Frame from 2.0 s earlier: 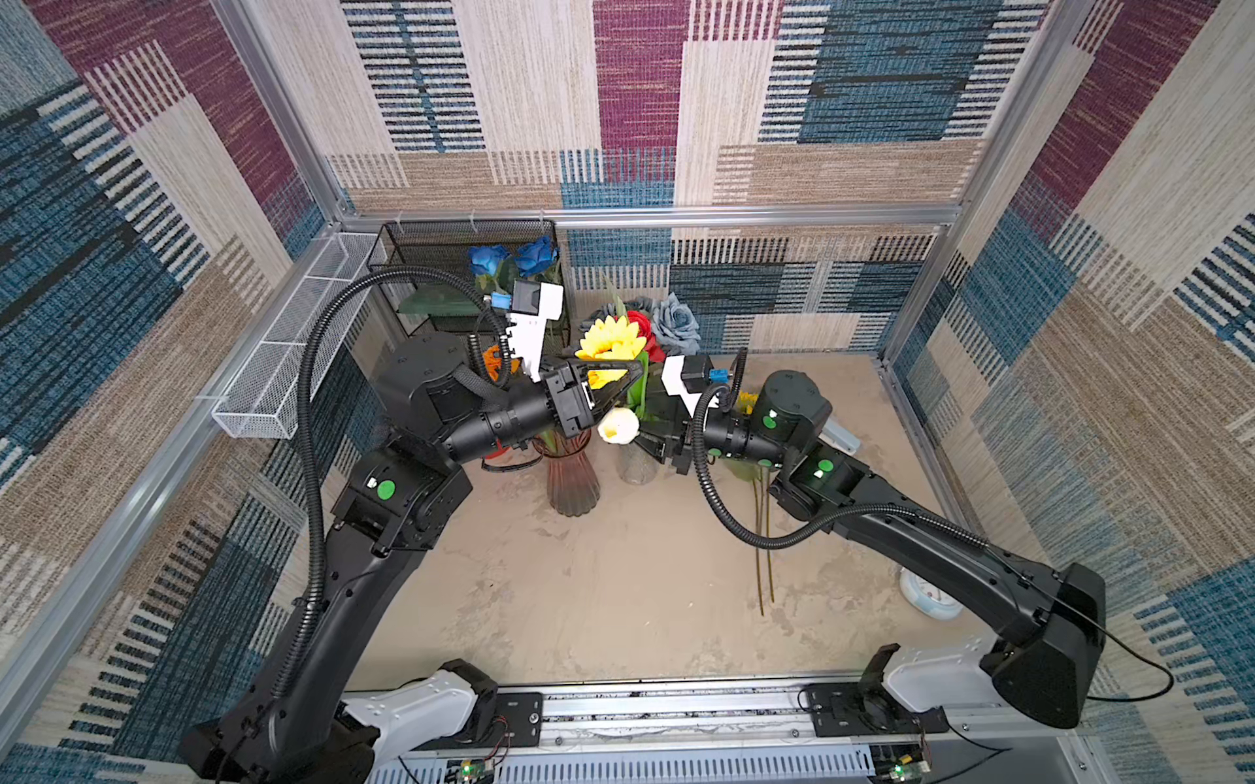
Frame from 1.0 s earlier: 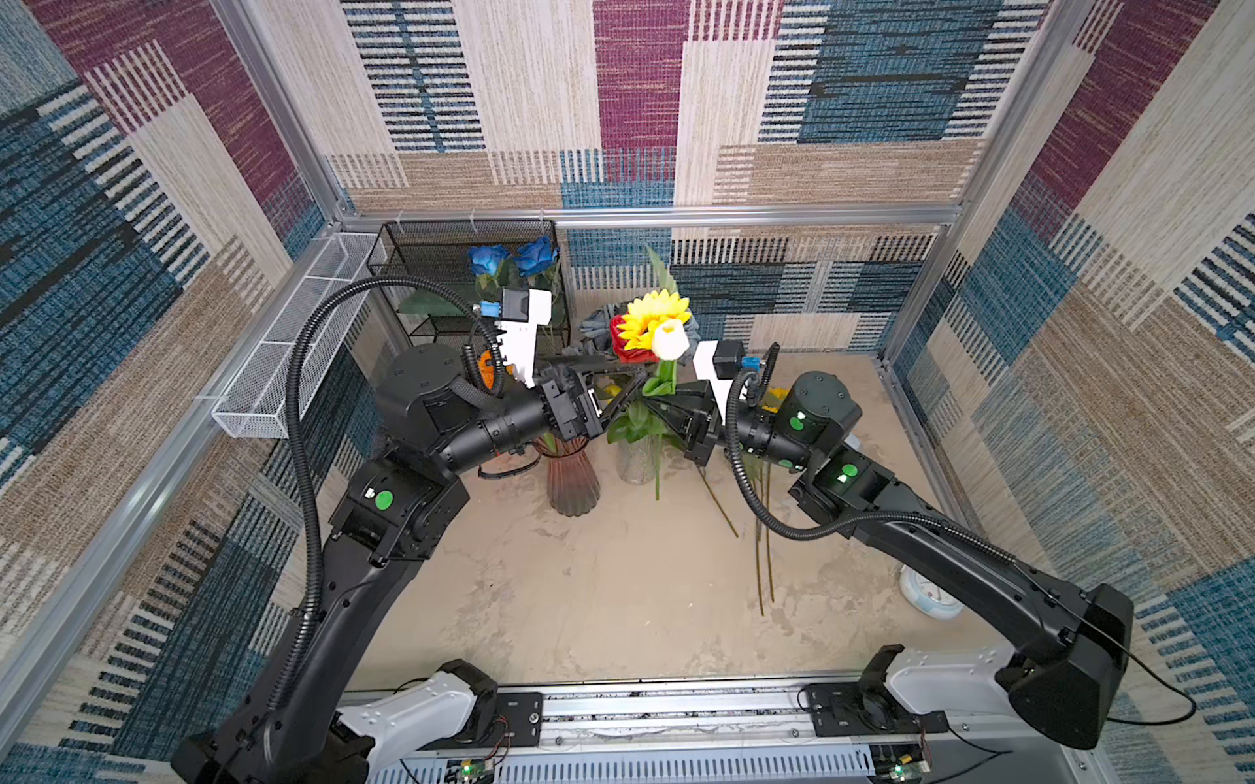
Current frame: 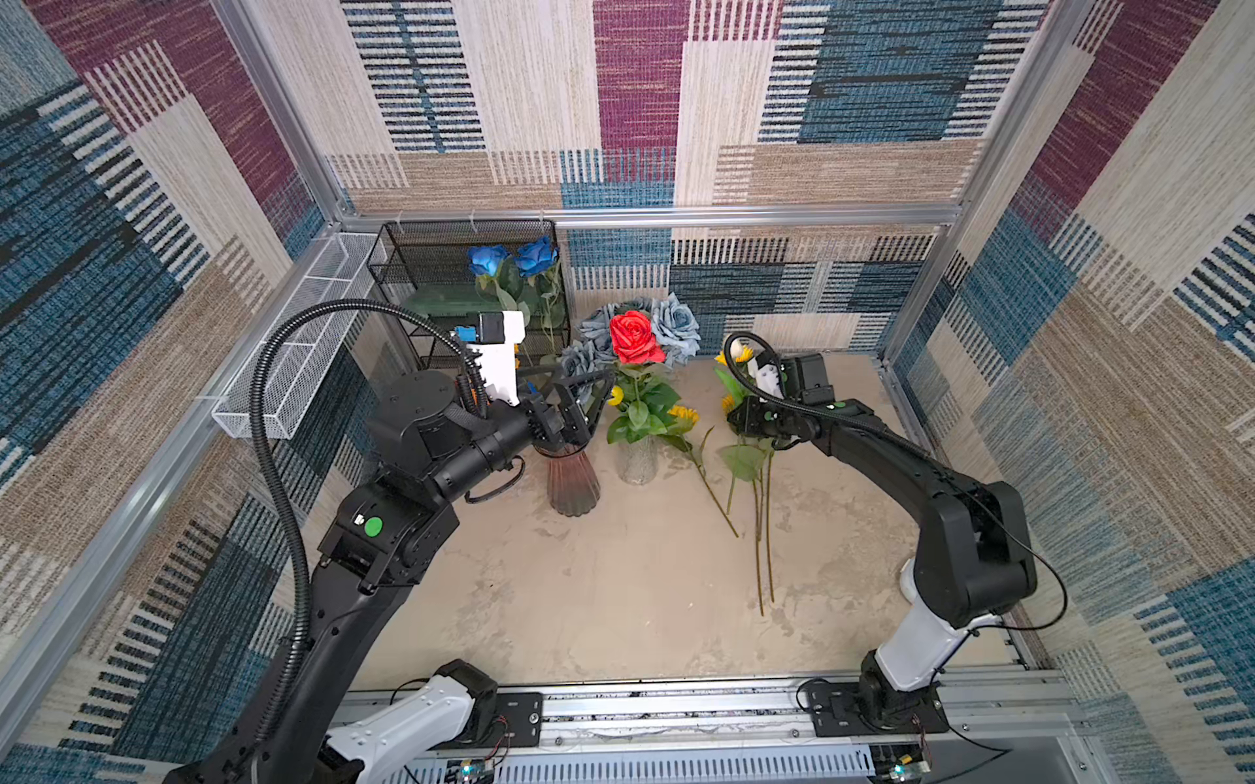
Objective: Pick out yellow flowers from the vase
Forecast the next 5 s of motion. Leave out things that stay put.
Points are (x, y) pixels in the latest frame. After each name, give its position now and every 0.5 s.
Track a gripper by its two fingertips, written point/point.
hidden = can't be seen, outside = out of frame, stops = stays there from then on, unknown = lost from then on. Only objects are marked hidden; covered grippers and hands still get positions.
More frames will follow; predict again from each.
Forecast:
yellow sunflower: (743, 419) (746, 432) (749, 445) stops
white tulip: (743, 427) (729, 441) (716, 455) stops
orange-yellow carnation: hidden hidden (512, 417) (512, 417) (512, 417) (512, 417) (512, 417) (512, 416) (512, 412) (518, 404) (519, 392)
robot's left gripper: (563, 367)/(612, 374) (550, 369)/(600, 373) (543, 372)/(593, 374) (528, 376)/(579, 374) (494, 400)/(544, 385) (455, 463)/(484, 441) (480, 454)/(511, 426) (489, 426)/(512, 403) (500, 399)/(512, 388) (515, 377)/(518, 374) (516, 353)/(519, 350)
robot's right gripper: (728, 417)/(730, 417) (719, 448)/(724, 449) (715, 447)/(730, 448) (724, 400)/(756, 403) (737, 388)/(774, 390) (732, 393)/(767, 396) (730, 392)/(765, 395) (726, 395)/(760, 397) stops

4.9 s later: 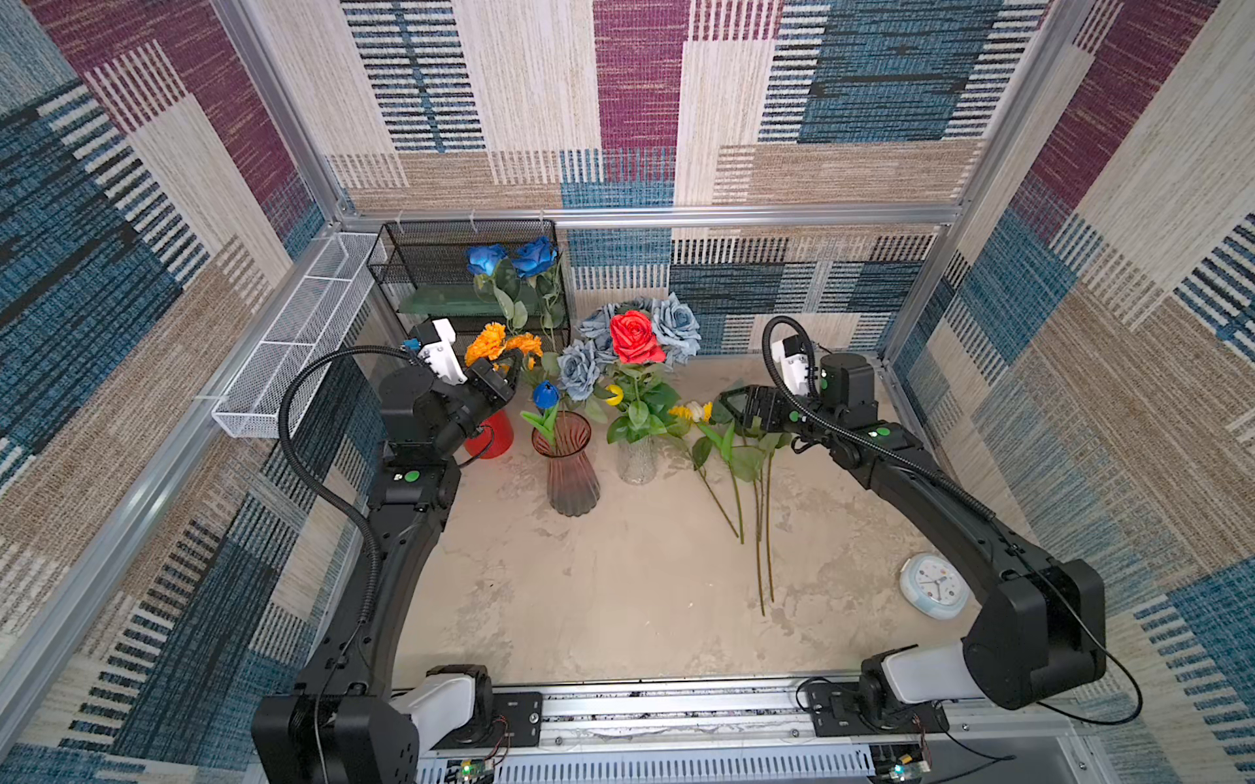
orange-yellow carnation: (518, 392) (524, 394) (533, 392) (536, 382) (527, 361) (502, 329) (502, 335) (531, 371) (566, 399) (589, 406) (604, 403)
blue tulip: (549, 423) (551, 427) (560, 435) (565, 439) (567, 439) stops
robot's left gripper: (517, 354)/(520, 352) (522, 359)/(525, 357) (528, 331)/(533, 329) (539, 353)/(544, 350) (523, 318)/(529, 315) (499, 282)/(505, 281) (499, 284)/(504, 285) (533, 331)/(536, 332) (581, 353)/(583, 356) (606, 362)/(609, 366) (604, 359)/(617, 371)
robot's right gripper: (721, 397)/(754, 399) (720, 396)/(753, 398) (716, 395)/(749, 396) (715, 394)/(748, 395) (712, 397)/(745, 398) (708, 399)/(740, 398) (706, 403)/(736, 383) (664, 475)/(664, 411) (604, 474)/(600, 410) (569, 467)/(566, 446) (572, 457)/(571, 455)

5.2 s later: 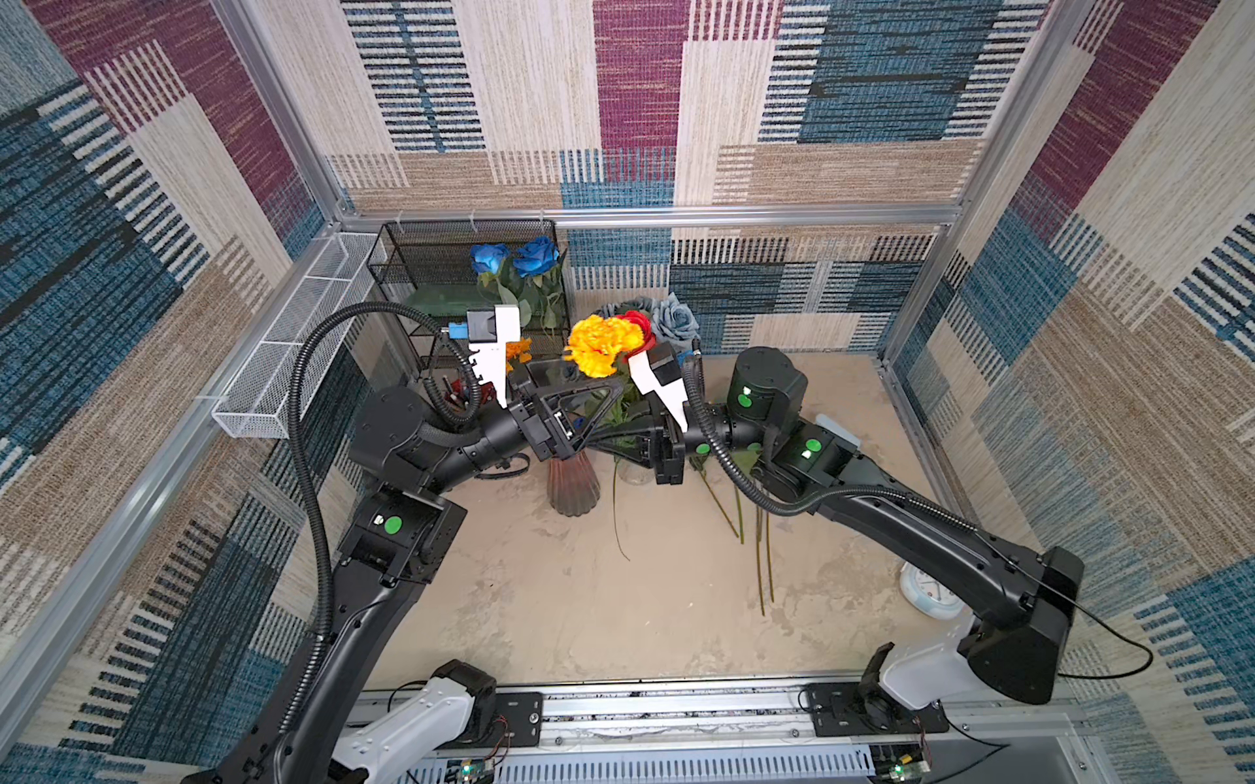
orange-yellow carnation: (610, 402) (730, 363) (759, 385) (733, 429) (722, 457) stops
robot's left gripper: (599, 360)/(620, 382) (576, 367)/(607, 395) (566, 369)/(603, 385) (553, 368)/(594, 379) (533, 375)/(576, 374) (518, 382)/(559, 375) (490, 401)/(519, 387) (507, 404)/(534, 389) (516, 391)/(537, 379) (520, 382)/(535, 374) (527, 378)/(534, 374)
robot's right gripper: (586, 442)/(586, 439) (681, 369)/(681, 367) (753, 397)/(754, 397) (715, 437)/(717, 437) (706, 440)/(737, 441) (726, 412)/(766, 415) (737, 398)/(775, 402) stops

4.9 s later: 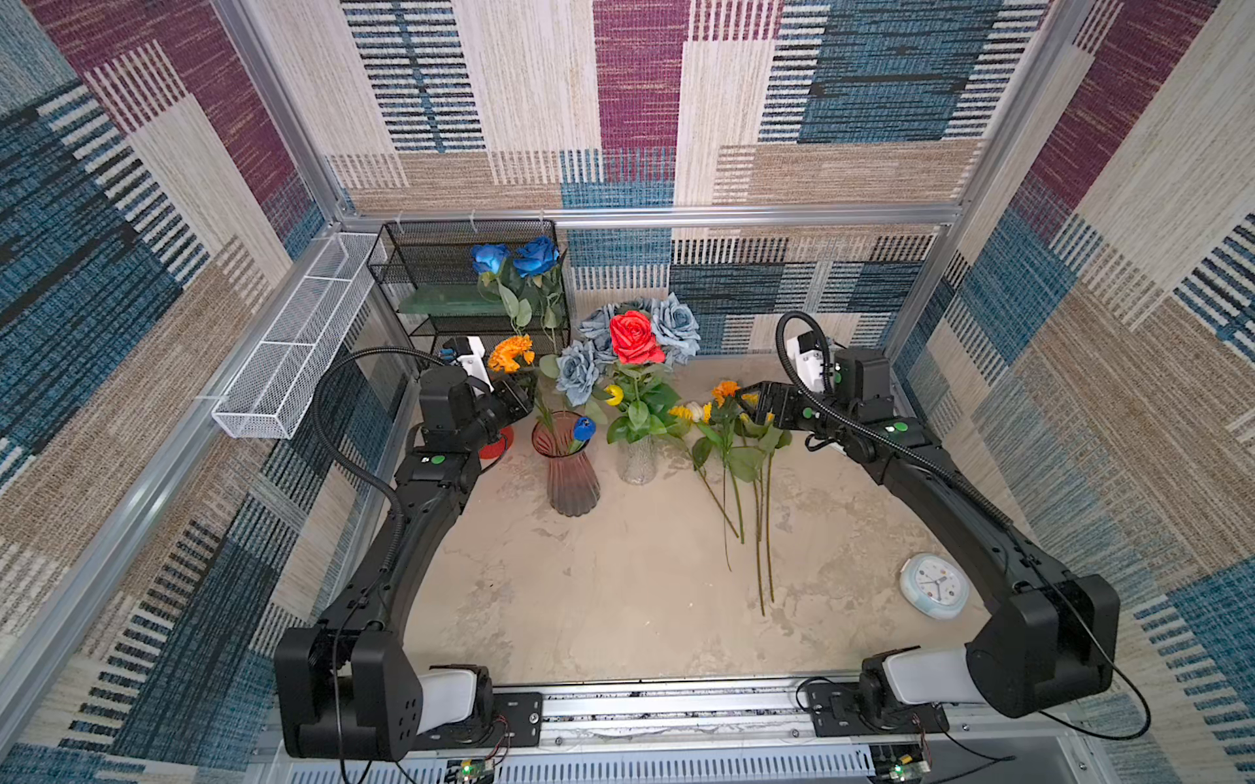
orange-yellow carnation: (535, 396) (539, 395) (535, 392) (513, 372) (510, 353) (551, 364) (606, 396) (626, 399) (639, 406) (656, 411) (703, 399)
robot's left gripper: (526, 379)/(535, 374) (526, 370)/(529, 369) (527, 371)/(528, 370) (501, 350)/(502, 350) (472, 309)/(473, 309) (531, 335)/(532, 335) (592, 365)/(592, 366) (623, 389)/(624, 390) (633, 387)/(633, 388) (611, 374)/(637, 406) (596, 383)/(630, 407)
robot's right gripper: (736, 394)/(772, 398) (734, 396)/(770, 400) (734, 396)/(769, 400) (730, 397)/(764, 402) (728, 393)/(761, 395) (699, 414)/(714, 379) (638, 461)/(632, 405) (615, 451)/(609, 420) (609, 440)/(608, 438) (628, 427)/(628, 425) (673, 411)/(673, 409)

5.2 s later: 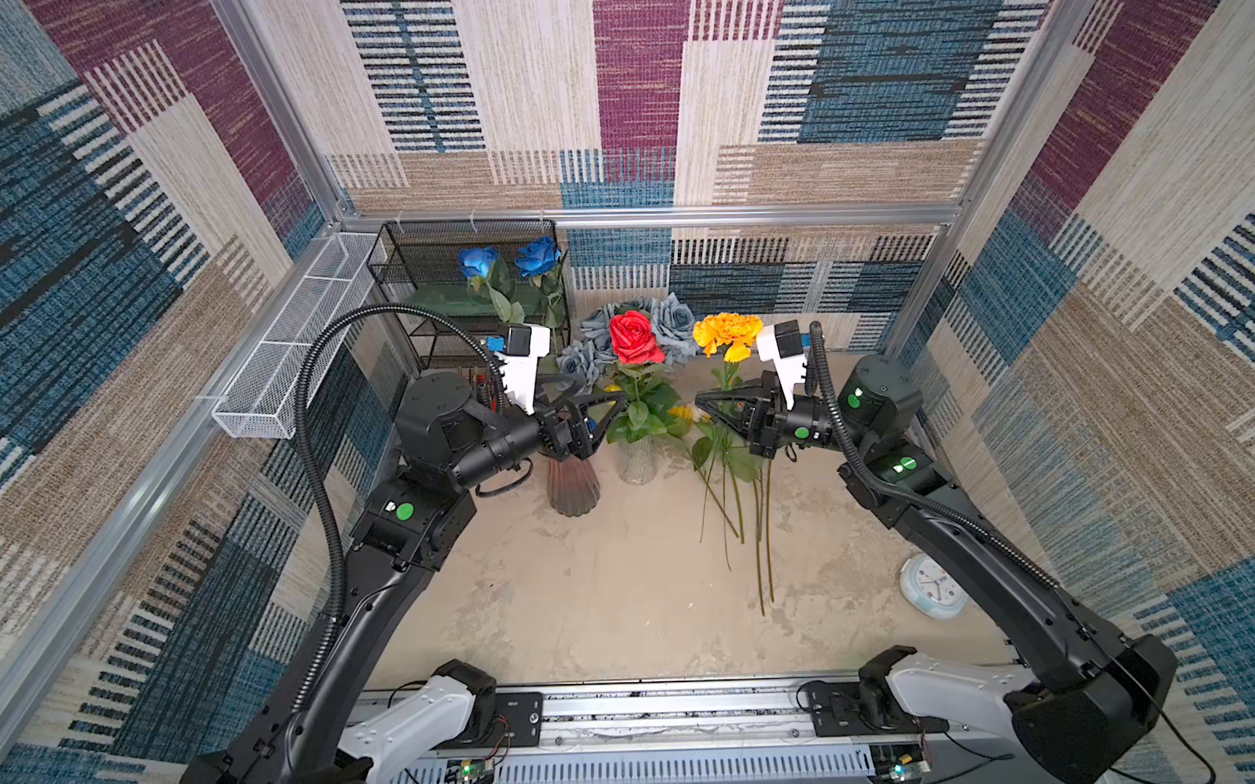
orange-yellow carnation: (722, 394) (751, 373) (753, 391) (749, 419) (746, 437) (743, 455) stops
robot's left gripper: (586, 379)/(625, 396) (583, 364)/(625, 369) (555, 385)/(602, 393) (536, 401)/(586, 409) (544, 403)/(593, 410) (546, 398)/(595, 404) (549, 396)/(597, 401) (562, 390)/(607, 393) (528, 385)/(566, 379) (613, 437)/(649, 441) (615, 449)/(655, 449)
robot's right gripper: (697, 399)/(697, 397) (738, 367)/(739, 366) (741, 385)/(743, 385) (740, 418)/(741, 418) (732, 427)/(757, 435) (742, 410)/(780, 420) (758, 391)/(796, 399) (757, 393)/(794, 399) (753, 393)/(790, 398) stops

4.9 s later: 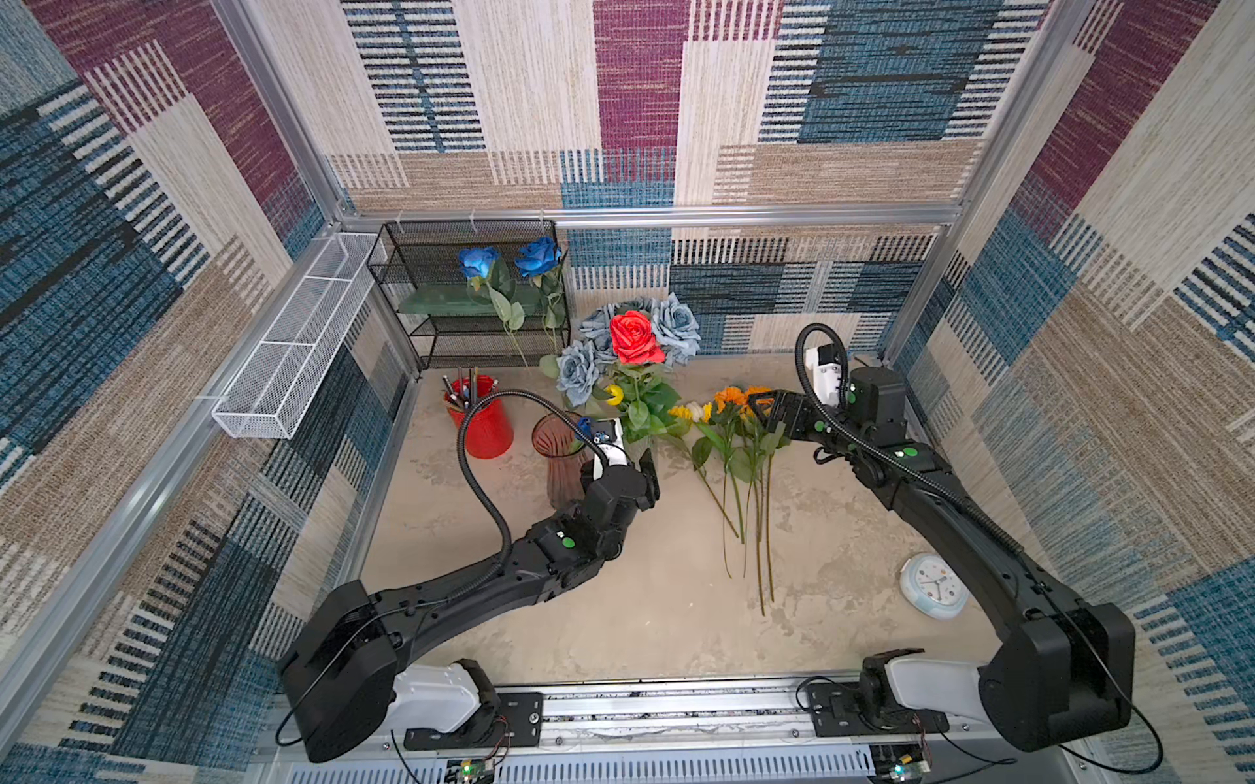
blue tulip: (578, 441) (575, 437) (569, 425) (566, 427) (564, 426) (560, 418) (555, 410) (545, 400) (529, 383) (495, 383) (461, 443)
small yellow tulip: (622, 417) (622, 417) (622, 417) (620, 415) (619, 411) (615, 406) (611, 398) (605, 388) (597, 374) (586, 358) (586, 361)
robot's left gripper: (612, 454)/(650, 452) (605, 419)/(648, 422) (592, 406)/(633, 409) (596, 392)/(633, 393) (598, 386)/(622, 385) (604, 384)/(617, 384) (605, 377)/(610, 377) (594, 364)/(598, 364) (590, 352)/(594, 352) (574, 330)/(578, 330) (572, 328)/(576, 327)

